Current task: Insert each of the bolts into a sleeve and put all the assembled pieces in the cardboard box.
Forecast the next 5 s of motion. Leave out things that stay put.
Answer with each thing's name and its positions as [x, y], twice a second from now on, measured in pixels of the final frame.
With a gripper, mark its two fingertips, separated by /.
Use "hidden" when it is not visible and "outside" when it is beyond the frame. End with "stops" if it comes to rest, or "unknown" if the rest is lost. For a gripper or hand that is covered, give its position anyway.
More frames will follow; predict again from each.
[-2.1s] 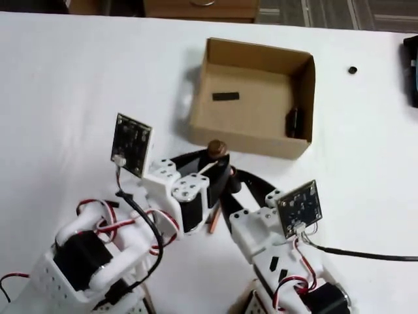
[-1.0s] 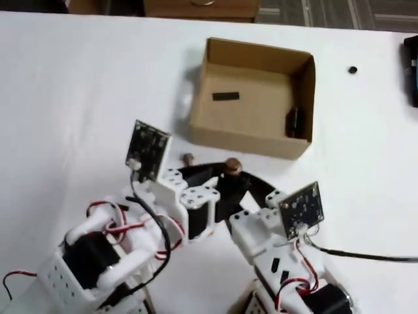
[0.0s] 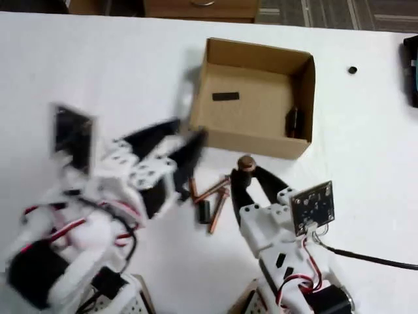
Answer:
copper bolt: [244, 174] [281, 141] [291, 97] [286, 116] [278, 121] stops
black sleeve: [244, 177] [281, 142] [291, 97] [286, 111] [278, 117] stops
left gripper: [179, 122]/[204, 132] [124, 144]/[130, 146] [105, 176]/[111, 177] [105, 182]/[111, 183] [105, 183]/[111, 184] [105, 183]/[111, 184] [105, 183]/[111, 184] [105, 183]/[111, 184] [105, 183]/[111, 184] [102, 183]/[108, 184] [92, 183]/[99, 184]
right gripper: [234, 172]/[255, 169] [271, 138]/[290, 139] [282, 96]/[299, 95] [280, 110]/[294, 110] [272, 116]/[285, 116] [278, 111]/[298, 112] [302, 72]/[323, 74] [261, 152]/[279, 146] [227, 207]/[243, 198] [222, 221]/[238, 211] [207, 217]/[223, 206]

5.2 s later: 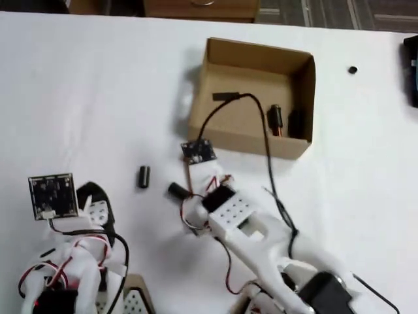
copper bolt: hidden hidden [214, 213] hidden hidden hidden hidden hidden hidden [249, 232] [249, 232]
black sleeve: hidden hidden hidden hidden hidden hidden hidden hidden hidden [333, 166] [339, 176]
copper bolt: [214, 189] [206, 184] [204, 184] [204, 184] [204, 184] [203, 184] [203, 184] [203, 184] [203, 184] [203, 184] hidden
left gripper: [89, 183]/[95, 184] [89, 183]/[95, 184] [89, 183]/[95, 184] [89, 183]/[95, 184] [89, 183]/[95, 184] [89, 183]/[95, 184] [89, 183]/[95, 184] [110, 177]/[117, 179] [132, 172]/[139, 174] [167, 179]/[174, 183] [214, 198]/[223, 209]
right gripper: [201, 216]/[217, 204] [197, 213]/[213, 202] [195, 211]/[212, 200] [196, 213]/[213, 203] [197, 215]/[214, 205] [204, 215]/[220, 207] [211, 213]/[223, 205] [251, 192]/[267, 189] [291, 170]/[311, 172] [319, 165]/[342, 171] [324, 173]/[348, 181]

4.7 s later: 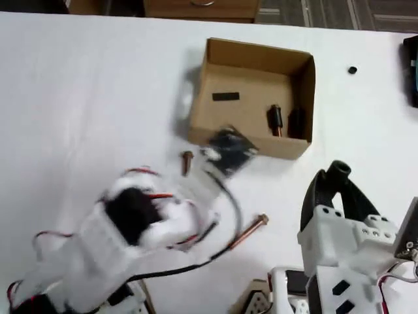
copper bolt: [249, 232] [249, 232] [249, 232] hidden hidden hidden hidden hidden [185, 134] [140, 142] [140, 156]
black sleeve: [337, 175] [340, 177] [342, 178] [342, 178] [342, 178] [341, 178] [338, 179] [334, 180] [295, 178] [226, 186] [190, 192]
left gripper: [189, 190]/[196, 195] [230, 204]/[242, 218] [241, 220]/[253, 235] [242, 223]/[252, 235] [243, 226]/[251, 235] [246, 222]/[253, 229] [255, 193]/[263, 200] [248, 156]/[256, 164] [203, 134]/[215, 142] [134, 142]/[148, 146] [133, 156]/[147, 159]
right gripper: [322, 172]/[347, 179] [325, 174]/[349, 182] [327, 175]/[350, 183] [327, 175]/[350, 183] [327, 175]/[350, 183] [326, 176]/[349, 183] [323, 177]/[346, 185] [319, 178]/[342, 184] [283, 179]/[304, 180] [217, 189]/[235, 184] [183, 196]/[198, 188]

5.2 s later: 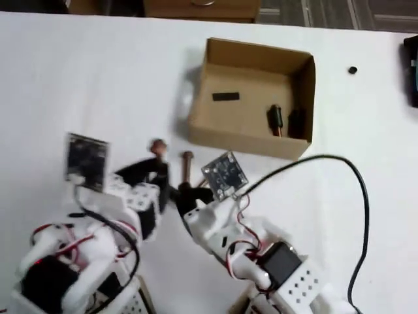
copper bolt: [160, 162] [169, 160] [178, 159] [178, 157] [175, 154] [181, 157] [186, 168] [191, 179] [221, 163] [250, 147] [267, 131]
black sleeve: [185, 193] [187, 198] [189, 202] [188, 200] [187, 196] [190, 195] [192, 191] [193, 186] [222, 168] [251, 150] [267, 131]
left gripper: [153, 160]/[166, 164] [163, 160]/[176, 163] [172, 159]/[185, 162] [172, 157]/[186, 160] [170, 154]/[183, 156] [175, 155]/[189, 160] [178, 160]/[195, 166] [181, 165]/[201, 172] [153, 160]/[168, 165] [124, 155]/[134, 158] [110, 164]/[118, 166]
right gripper: [178, 196]/[194, 188] [181, 201]/[195, 193] [183, 205]/[196, 197] [183, 203]/[196, 195] [181, 200]/[194, 191] [184, 199]/[197, 189] [185, 195]/[199, 185] [187, 190]/[202, 181] [213, 170]/[230, 163] [240, 150]/[259, 146] [257, 130]/[275, 129]

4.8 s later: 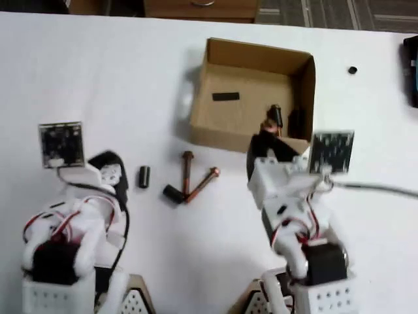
copper bolt: [277, 120] [277, 120] [277, 120] hidden hidden hidden hidden hidden hidden [285, 121] [285, 121]
black sleeve: [277, 117] [277, 117] [277, 117] hidden hidden hidden hidden hidden hidden [285, 117] [285, 117]
copper bolt: [268, 137] [265, 121] [265, 112] [268, 115] [271, 118] [272, 120] hidden hidden hidden [274, 120] [274, 120]
black sleeve: [268, 139] [266, 119] [266, 108] [268, 111] [271, 114] [272, 116] hidden hidden hidden [274, 116] [274, 116]
left gripper: [107, 152]/[114, 154] [115, 182]/[122, 183] [120, 199]/[128, 200] [120, 199]/[131, 198] [120, 199]/[133, 196] [117, 200]/[133, 197] [108, 204]/[128, 203] [99, 207]/[122, 208] [88, 211]/[110, 210] [76, 214]/[98, 211] [72, 216]/[93, 212]
right gripper: [256, 137]/[276, 136] [257, 119]/[274, 117] [260, 106]/[275, 105] [265, 102]/[282, 102] [269, 99]/[290, 99] [264, 103]/[286, 101] [244, 118]/[266, 112] [224, 136]/[245, 125] [202, 164]/[219, 150] [180, 191]/[193, 175] [168, 200]/[179, 182]

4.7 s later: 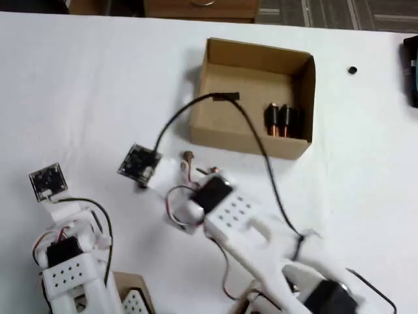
black sleeve: hidden hidden hidden [176, 199] [176, 202] [178, 201] hidden hidden hidden [171, 209] [172, 209]
right gripper: [171, 202]/[182, 184] [166, 198]/[178, 181] [161, 195]/[173, 177] [157, 192]/[169, 174] [156, 191]/[168, 173] [153, 183]/[165, 167] [151, 187]/[166, 173] [151, 192]/[168, 179] [158, 195]/[173, 183] [162, 192]/[173, 183] [164, 187]/[175, 179]

